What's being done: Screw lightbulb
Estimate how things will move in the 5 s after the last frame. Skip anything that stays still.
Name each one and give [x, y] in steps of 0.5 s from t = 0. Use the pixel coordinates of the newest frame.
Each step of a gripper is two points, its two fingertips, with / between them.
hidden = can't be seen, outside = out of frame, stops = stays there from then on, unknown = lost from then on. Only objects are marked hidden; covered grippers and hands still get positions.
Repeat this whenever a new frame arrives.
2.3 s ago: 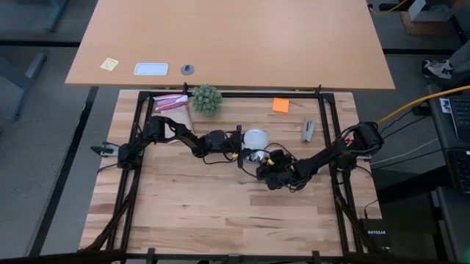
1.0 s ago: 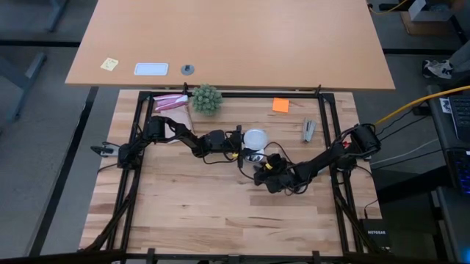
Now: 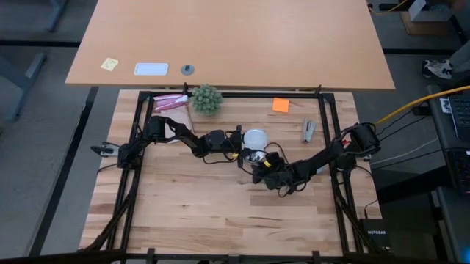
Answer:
black power cord: [283, 167] [287, 162] [288, 159] [288, 159] [287, 158] [289, 155] [290, 151] stops
robot's right gripper: [251, 163]/[257, 161] [255, 158]/[261, 156] [257, 151]/[263, 149] [254, 163]/[260, 160] [254, 165]/[260, 162] [259, 157]/[265, 155] [261, 152]/[268, 150] [263, 151]/[270, 148] [264, 148]/[271, 145] [261, 158]/[268, 155] [261, 160]/[268, 156]

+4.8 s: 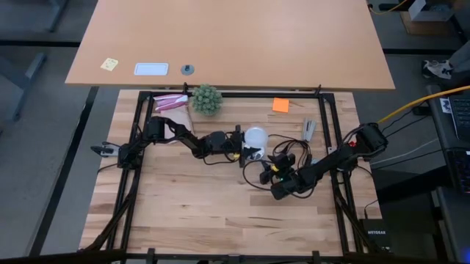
robot's left gripper: [258, 142]/[259, 150] [258, 141]/[260, 151] [258, 136]/[260, 146] [257, 135]/[260, 144] [257, 132]/[260, 141] [257, 130]/[260, 140] [257, 128]/[260, 138] [258, 133]/[260, 142] [256, 134]/[259, 144] [254, 138]/[257, 147] [252, 140]/[255, 149]

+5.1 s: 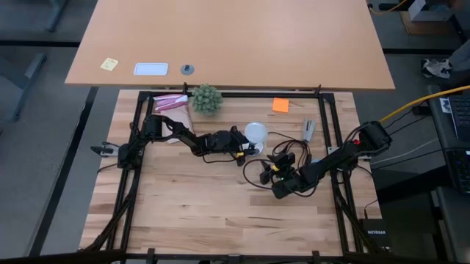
white light bulb: [256, 134] [257, 136] [257, 139] [258, 141] [258, 141] [257, 139] [258, 143] stops
silver lamp socket base: [254, 147] [254, 148] [255, 150] [256, 153] [256, 153] [256, 151] [256, 155] [257, 156] stops
robot's left gripper: [252, 140]/[255, 149] [253, 143]/[255, 152] [254, 145]/[256, 154] [254, 146]/[256, 155] [254, 146]/[256, 155] [253, 142]/[256, 152] [255, 147]/[257, 156] [258, 145]/[260, 155] [260, 143]/[262, 153] [260, 145]/[261, 155] [260, 147]/[261, 153]
robot's right gripper: [261, 159]/[267, 155] [261, 157]/[267, 152] [263, 152]/[270, 146] [265, 150]/[271, 144] [266, 154]/[271, 148] [265, 156]/[271, 150] [265, 159]/[271, 154] [264, 161]/[270, 155] stops

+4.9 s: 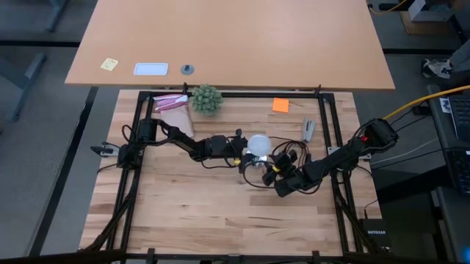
black power cord: [292, 150] [292, 150] [291, 149] [290, 147] [289, 147] [290, 147] [291, 148] [291, 148] [292, 149] [291, 152] [289, 164]
robot's right gripper: [263, 160]/[269, 155] [256, 170]/[261, 165] [257, 168]/[263, 163] [262, 156]/[268, 153] [261, 158]/[268, 154] [255, 164]/[261, 160] [251, 172]/[256, 168] [257, 167]/[263, 162] [277, 149]/[284, 143] [280, 147]/[286, 141] [276, 163]/[281, 156]

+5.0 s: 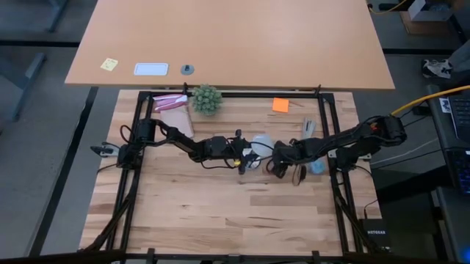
white light bulb: [261, 147] [261, 141] [260, 136] [260, 134] [261, 137] [263, 140] [263, 142] [263, 140] [262, 133] [259, 146] [259, 146]
black power cord: [289, 164] [282, 176] [276, 188] [272, 198] [271, 204] [270, 211] [267, 216] [266, 213] [267, 205] [272, 202] [272, 202]
robot's left gripper: [260, 148]/[261, 154] [258, 139]/[260, 145] [255, 127]/[259, 133] [259, 138]/[261, 144] [260, 146]/[262, 153] [260, 145]/[262, 152] [260, 142]/[262, 149] [259, 141]/[262, 148] [258, 138]/[261, 143] [259, 150]/[261, 156] [258, 152]/[260, 158]
robot's right gripper: [276, 163]/[281, 156] [268, 187]/[271, 181] [258, 193]/[261, 187] [263, 167]/[268, 161] [266, 159]/[272, 153] [263, 163]/[268, 157] [246, 173]/[250, 168] [252, 164]/[256, 158] [264, 155]/[269, 149] [264, 161]/[269, 155] [271, 159]/[276, 154]

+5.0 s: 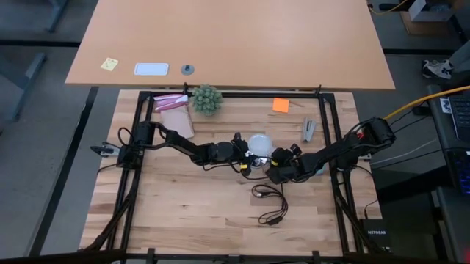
silver lamp socket base: [256, 159] [257, 161] [257, 161] [258, 163] [257, 162] [256, 161] [253, 160] [254, 163] [255, 167] stops
black power cord: [272, 202] [258, 218] [253, 221] [253, 219] [253, 219] [252, 219] [249, 219] [250, 221] [250, 224] stops
robot's left gripper: [258, 152]/[260, 158] [257, 151]/[259, 157] [257, 151]/[259, 157] [257, 151]/[259, 157] [257, 151]/[260, 157] [257, 150]/[260, 156] [258, 149]/[260, 155] [260, 151]/[262, 157] [265, 156]/[265, 163] [266, 157]/[265, 164] [266, 152]/[266, 158]
robot's right gripper: [271, 159]/[276, 154] [260, 174]/[265, 169] [251, 176]/[255, 171] [262, 158]/[267, 152] [266, 163]/[272, 157] [249, 174]/[254, 169] [243, 175]/[247, 170] [255, 165]/[260, 158] [272, 148]/[278, 142] [266, 155]/[271, 148] [263, 167]/[267, 160]

